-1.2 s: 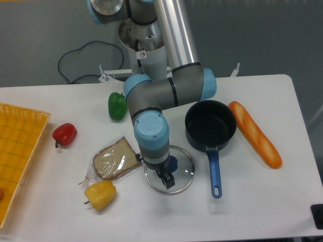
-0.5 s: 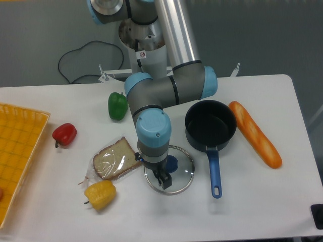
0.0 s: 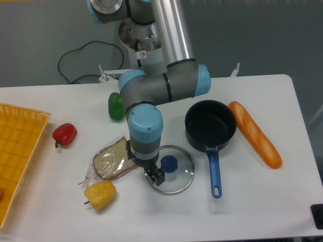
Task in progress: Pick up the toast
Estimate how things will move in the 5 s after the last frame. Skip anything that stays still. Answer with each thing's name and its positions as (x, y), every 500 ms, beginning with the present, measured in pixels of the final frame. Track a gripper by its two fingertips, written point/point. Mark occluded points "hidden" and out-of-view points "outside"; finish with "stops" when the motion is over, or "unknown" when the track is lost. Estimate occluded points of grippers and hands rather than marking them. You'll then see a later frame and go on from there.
gripper: (156, 183)/(140, 161) (127, 170)/(107, 152) (106, 163)/(88, 145) (104, 161)/(86, 144) (108, 161)/(91, 144) (109, 163)/(92, 146) (108, 161)/(96, 149) (106, 159)/(100, 152) (103, 157)/(102, 156) (102, 157)/(102, 157) (103, 151)/(103, 151)

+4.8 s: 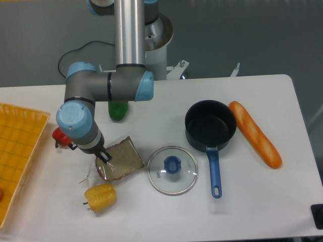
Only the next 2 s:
toast slice in plastic wrap: (119, 160) (121, 156) (126, 152) (132, 148) (137, 145)
gripper: (103, 152)/(103, 152) (104, 148)/(104, 148) (107, 144)/(107, 144) (117, 135)/(117, 135) (122, 132)/(122, 132)

